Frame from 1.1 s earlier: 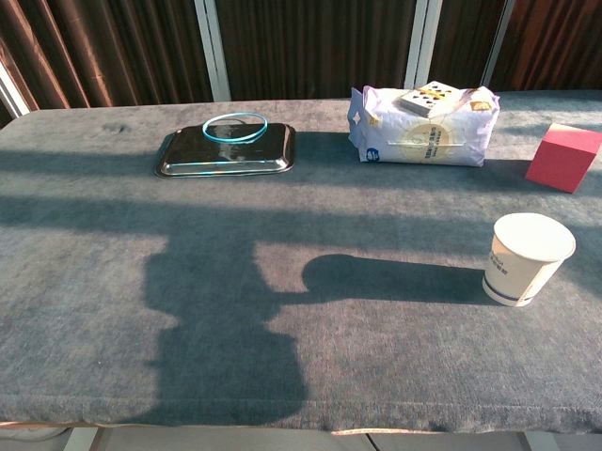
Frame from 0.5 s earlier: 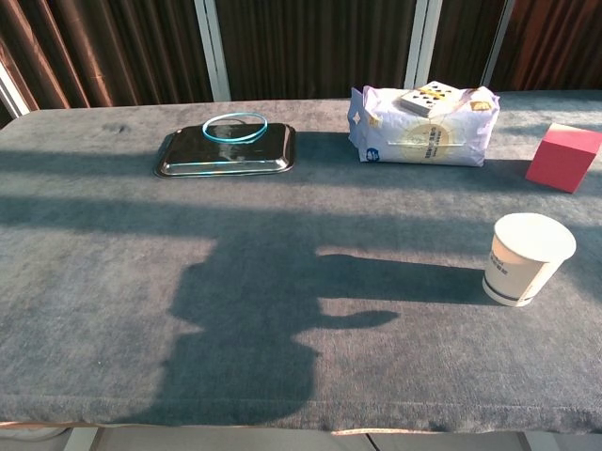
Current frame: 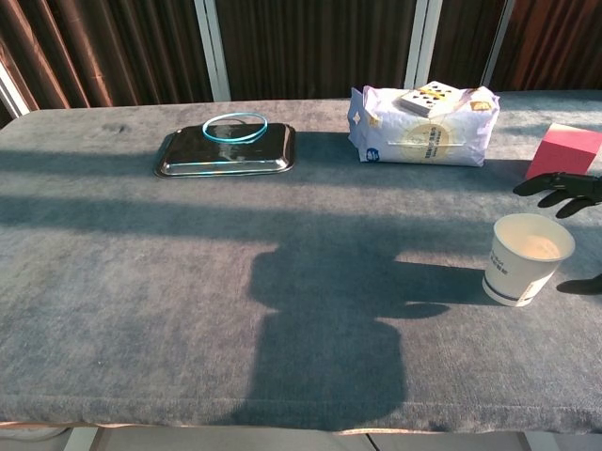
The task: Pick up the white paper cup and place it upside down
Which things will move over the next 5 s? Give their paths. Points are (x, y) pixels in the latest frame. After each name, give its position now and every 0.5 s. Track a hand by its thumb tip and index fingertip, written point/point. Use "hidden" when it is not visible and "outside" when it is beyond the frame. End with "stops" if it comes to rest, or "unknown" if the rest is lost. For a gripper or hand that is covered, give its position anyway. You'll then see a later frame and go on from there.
white paper cup: (526, 258) (514, 243) (518, 223) (514, 227) (499, 235) (501, 238) (504, 210) (527, 175) (513, 198) (522, 198) (512, 215)
black and gray five-fingered robot hand: (558, 288)/(515, 191) (520, 264)/(508, 203) (529, 247)/(505, 190) (537, 247)/(491, 196) (528, 250)/(466, 174) (536, 261)/(494, 210) (532, 229)/(507, 186) (549, 177)/(500, 141) (531, 195)/(474, 181) (545, 195)/(488, 172) (559, 202)/(487, 155)

